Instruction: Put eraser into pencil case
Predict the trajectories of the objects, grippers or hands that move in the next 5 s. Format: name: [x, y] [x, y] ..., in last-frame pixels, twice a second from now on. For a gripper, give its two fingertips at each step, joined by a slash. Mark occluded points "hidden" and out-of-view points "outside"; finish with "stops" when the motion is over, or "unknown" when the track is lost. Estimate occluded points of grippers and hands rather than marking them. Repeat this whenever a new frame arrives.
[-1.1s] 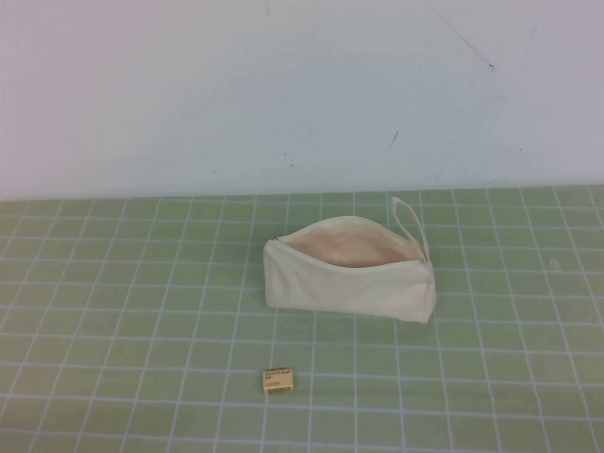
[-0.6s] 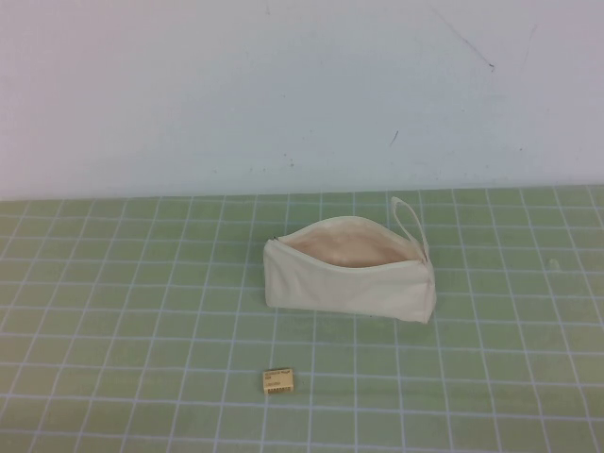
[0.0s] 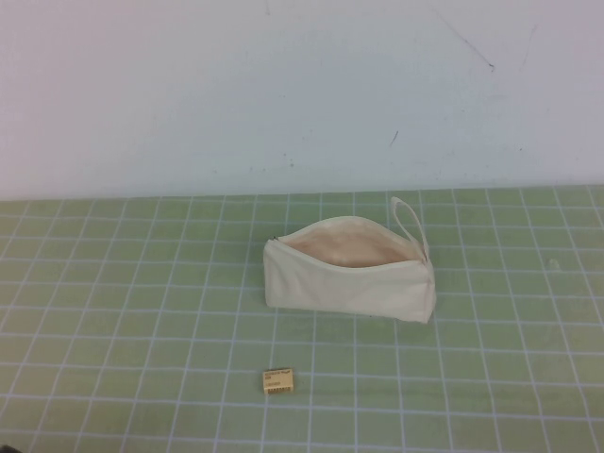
small tan eraser: [278, 380] [278, 380] [278, 380] [278, 380] hidden [278, 380] [277, 374] [276, 364] hidden hidden hidden
robot's left gripper: outside [2, 423]/[2, 423] [80, 348]/[80, 348] [237, 367]/[237, 367] [261, 391]/[299, 406] [257, 380]/[297, 389] [259, 384]/[295, 391] [272, 372]/[281, 374] [326, 206]/[335, 208] [344, 222]/[363, 226] [312, 189]/[321, 193]

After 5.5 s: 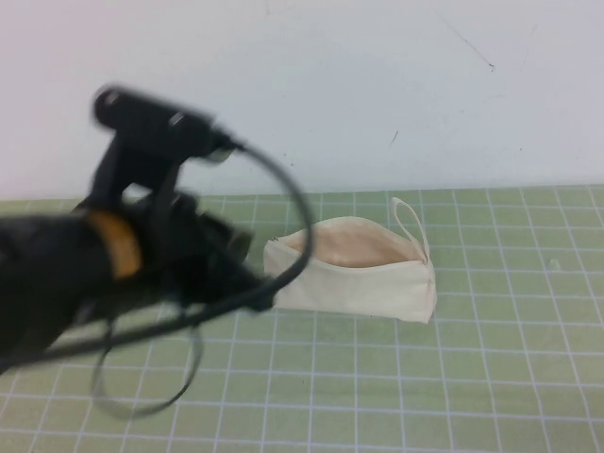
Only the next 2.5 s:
robot's left gripper: [241, 240]/[241, 240] [88, 354]/[89, 354] [1, 391]/[1, 391] outside outside outside

